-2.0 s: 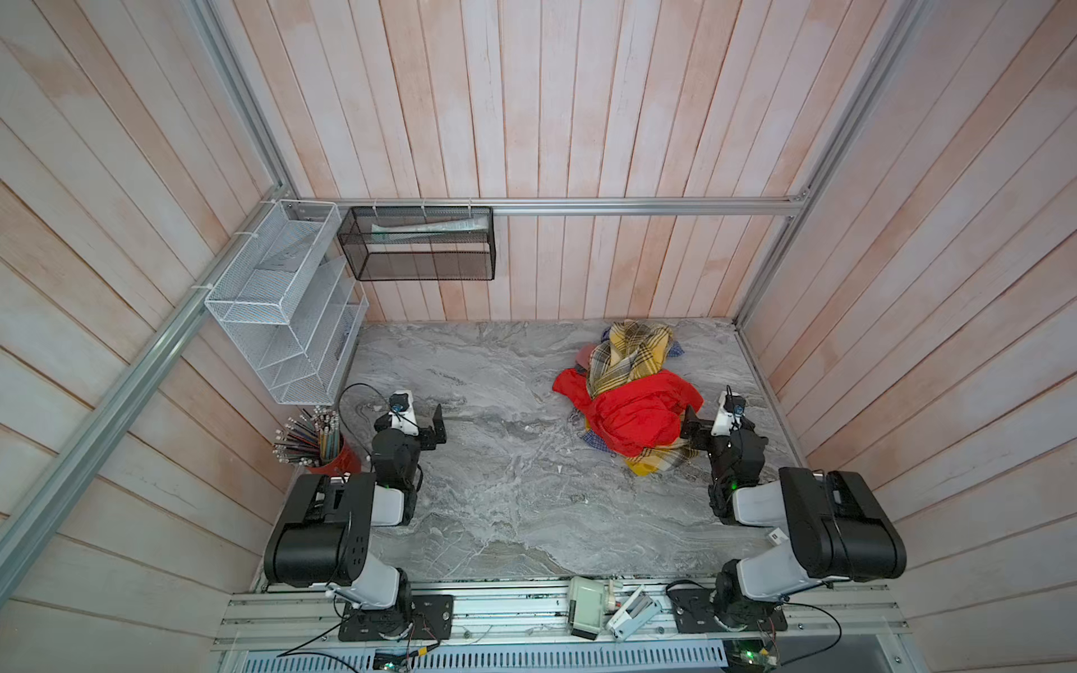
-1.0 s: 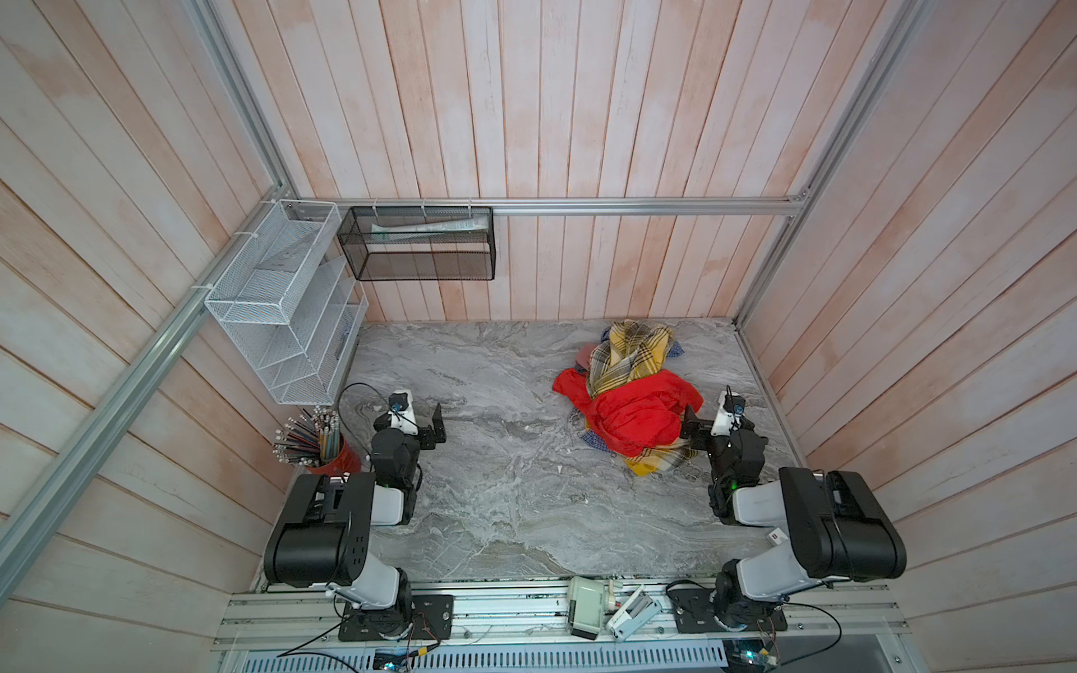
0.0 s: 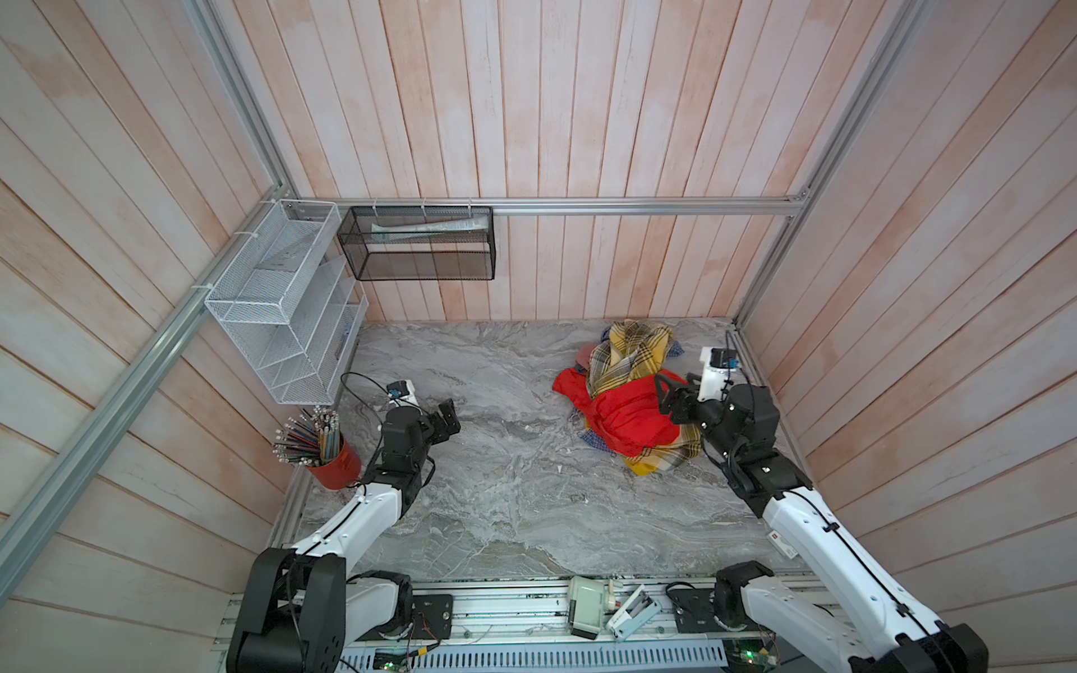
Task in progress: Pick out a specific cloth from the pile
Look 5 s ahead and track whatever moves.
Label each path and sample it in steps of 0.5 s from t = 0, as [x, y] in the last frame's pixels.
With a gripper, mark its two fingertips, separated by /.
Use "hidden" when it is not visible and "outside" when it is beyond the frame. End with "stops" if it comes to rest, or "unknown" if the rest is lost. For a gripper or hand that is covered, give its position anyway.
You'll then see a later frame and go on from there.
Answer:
red cloth: [633, 409] [633, 409] [633, 409] [633, 409] [633, 409] [633, 409] [637, 407] [656, 408] [656, 416] stops
right gripper: [656, 375]/[690, 374] [614, 446]/[640, 434] [636, 437]/[660, 424] [682, 442]/[698, 422] [680, 446]/[693, 425] [681, 442]/[689, 431] [693, 427]/[698, 420] [710, 408]/[715, 400] [697, 425]/[706, 412] [675, 376]/[683, 352] [636, 359]/[642, 337]

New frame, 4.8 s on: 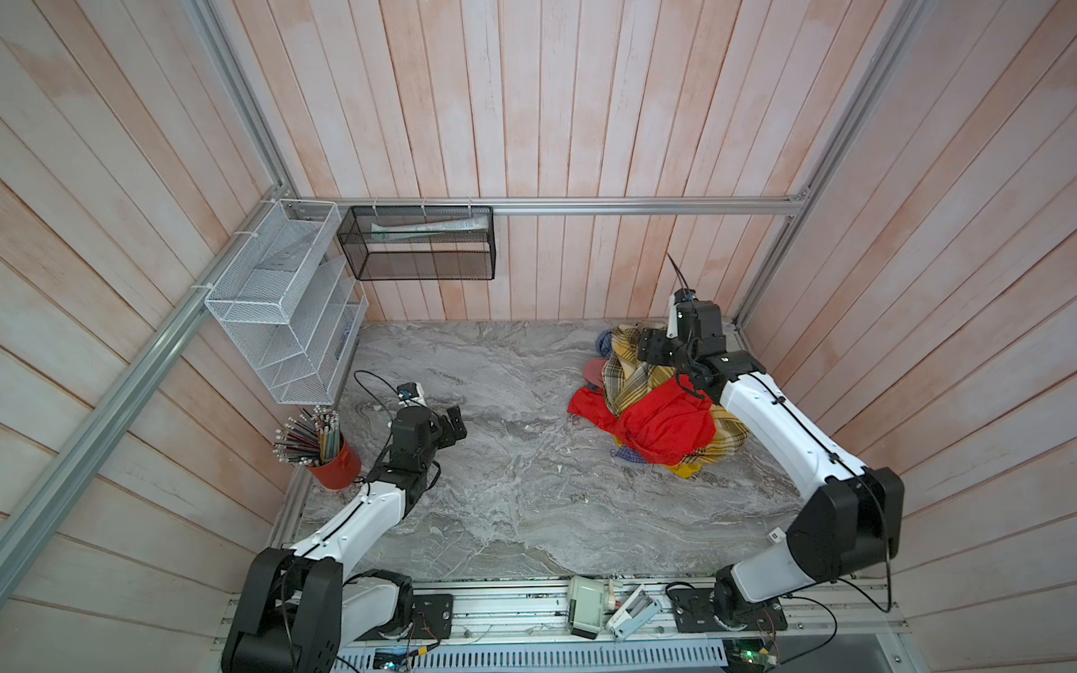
yellow plaid cloth: [658, 389] [658, 392] [659, 378] [662, 365] [661, 355] [654, 403] [651, 431] [655, 432] [656, 431] [656, 428] [654, 416]
red cloth: [656, 421] [656, 422] [656, 424] [656, 428] [655, 442] [651, 460] [650, 469] stops
dusty pink shirt: [614, 379] [614, 379] [616, 376] [619, 373] [624, 367] [624, 388] stops
right gripper: [638, 355]/[644, 330] [632, 368]/[636, 352] [643, 355]/[646, 343] [656, 340]/[659, 331] [666, 320]/[671, 311] [672, 380]/[677, 372] [675, 421]/[682, 407] [673, 399]/[683, 372] [652, 447]/[663, 420] [650, 455]/[657, 440] [663, 434]/[668, 426]

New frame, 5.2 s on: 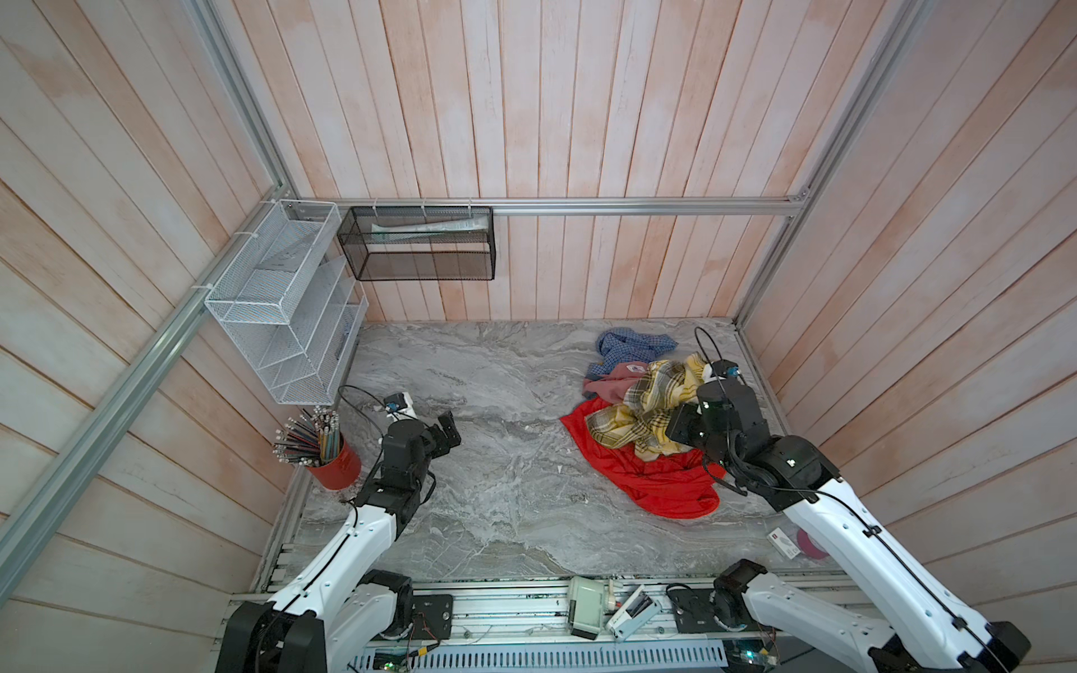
yellow plaid cloth: [653, 411] [664, 401] [658, 418] [653, 453] [653, 462] [655, 461] [658, 463] [666, 463] [671, 459] [676, 450] [674, 422]
red cloth: [650, 469] [654, 475] [657, 494] [653, 508] stops
dusty pink shirt: [626, 392] [639, 392] [642, 404] [627, 425] stops
left gripper: [416, 417]/[451, 409] [417, 417]/[452, 409] [421, 417]/[456, 411] [422, 418]/[458, 411] [423, 419]/[460, 413] [442, 421]/[476, 418] [527, 430]/[554, 443] [629, 462]/[645, 485] [656, 472]/[660, 479] [661, 436]/[664, 441] [674, 378]/[678, 383]
right gripper: [668, 426]/[673, 417] [691, 397]/[696, 388] [684, 394]/[690, 386] [667, 441]/[674, 431] [666, 457]/[677, 443] [668, 439]/[686, 417] [682, 431]/[696, 407] [708, 423]/[718, 398] [714, 423]/[721, 397] [718, 424]/[725, 399] [723, 431]/[736, 403]

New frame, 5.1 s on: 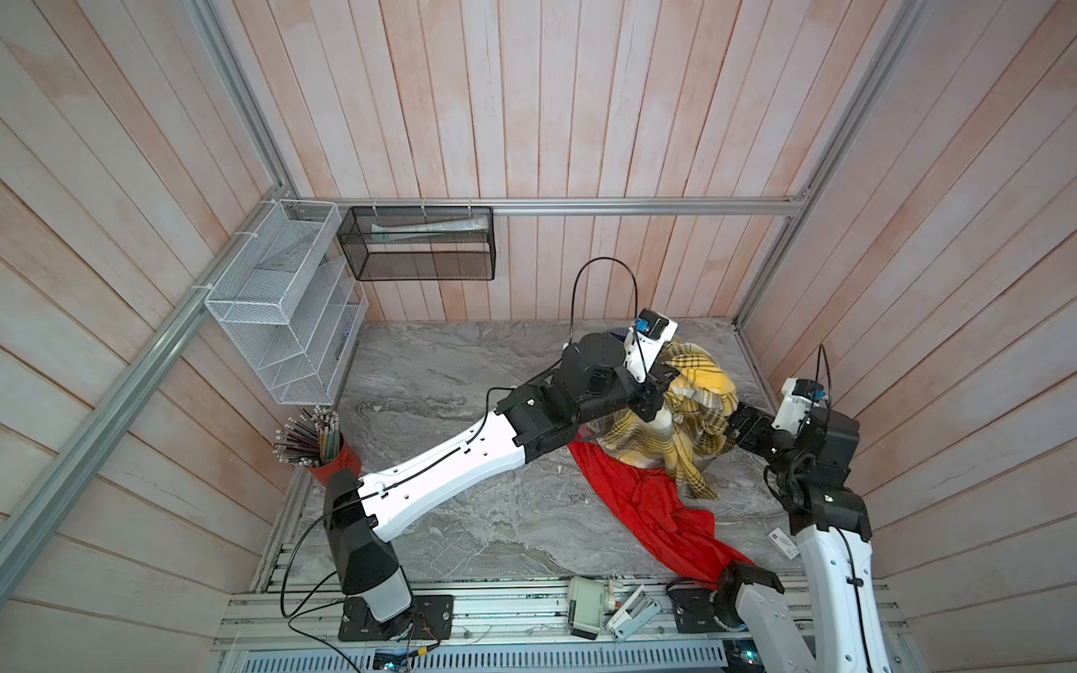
yellow plaid cloth: [673, 417] [676, 424] [685, 394] [653, 352] [583, 337] [503, 350] [456, 377] [467, 424] [473, 429] [482, 430] [489, 428]
dusty pink shirt: [626, 427] [626, 434] [626, 446] stops
left gripper: [676, 370]/[680, 375] [692, 372]/[695, 377] [699, 332]/[703, 337] [655, 289]/[659, 293] [573, 274]/[578, 277] [486, 284]/[492, 285] [434, 309]/[441, 309] [448, 366]/[455, 366] [460, 383]/[467, 383] [482, 402]/[489, 404] [512, 424]/[519, 427]
right gripper: [724, 432]/[737, 404] [734, 441]/[749, 411] [720, 431]/[736, 403] [718, 436]/[721, 400] [716, 437]/[711, 400] [714, 437]/[707, 399] stops

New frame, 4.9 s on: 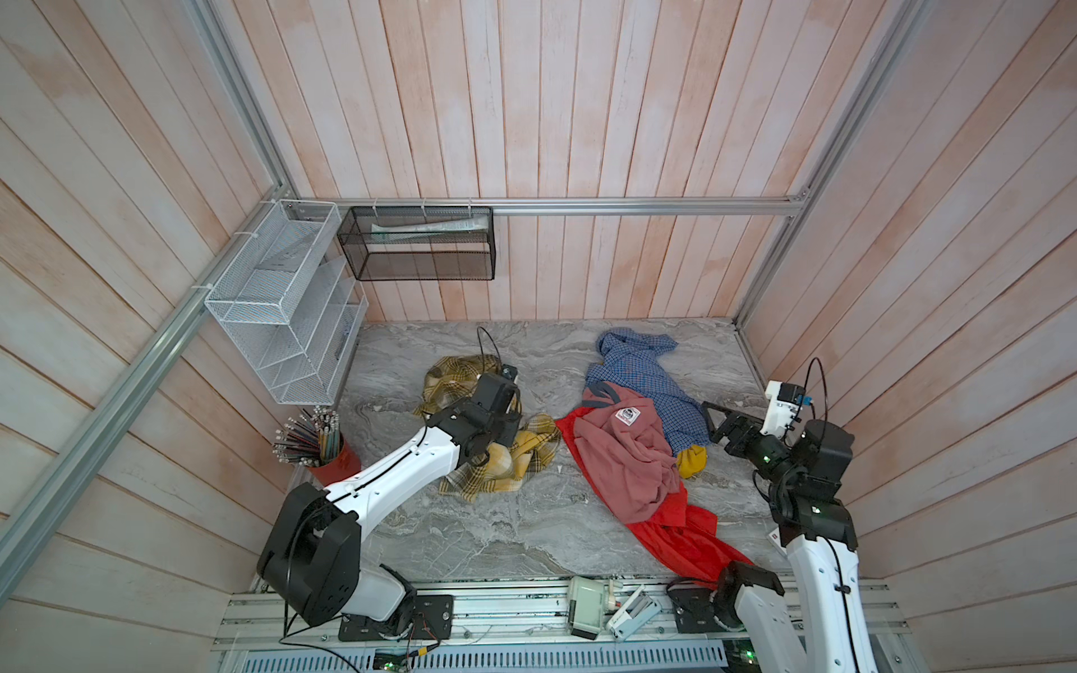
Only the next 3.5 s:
yellow plaid cloth: [486, 427] [502, 434] [500, 434] [478, 422] [438, 402] [427, 404] stops
left gripper: [508, 421]/[515, 424] [539, 442]/[544, 447] [548, 450]/[553, 455] [521, 431]/[527, 436] [484, 396]/[492, 400] [474, 382]/[494, 387] [433, 406]/[466, 407] [406, 419]/[443, 417]
right gripper: [712, 439]/[703, 402] [710, 443]/[702, 406] [709, 443]/[701, 408] [709, 443]/[702, 409] [704, 449]/[700, 415] [693, 442]/[697, 410] [688, 426]/[716, 418] [683, 412]/[720, 412]

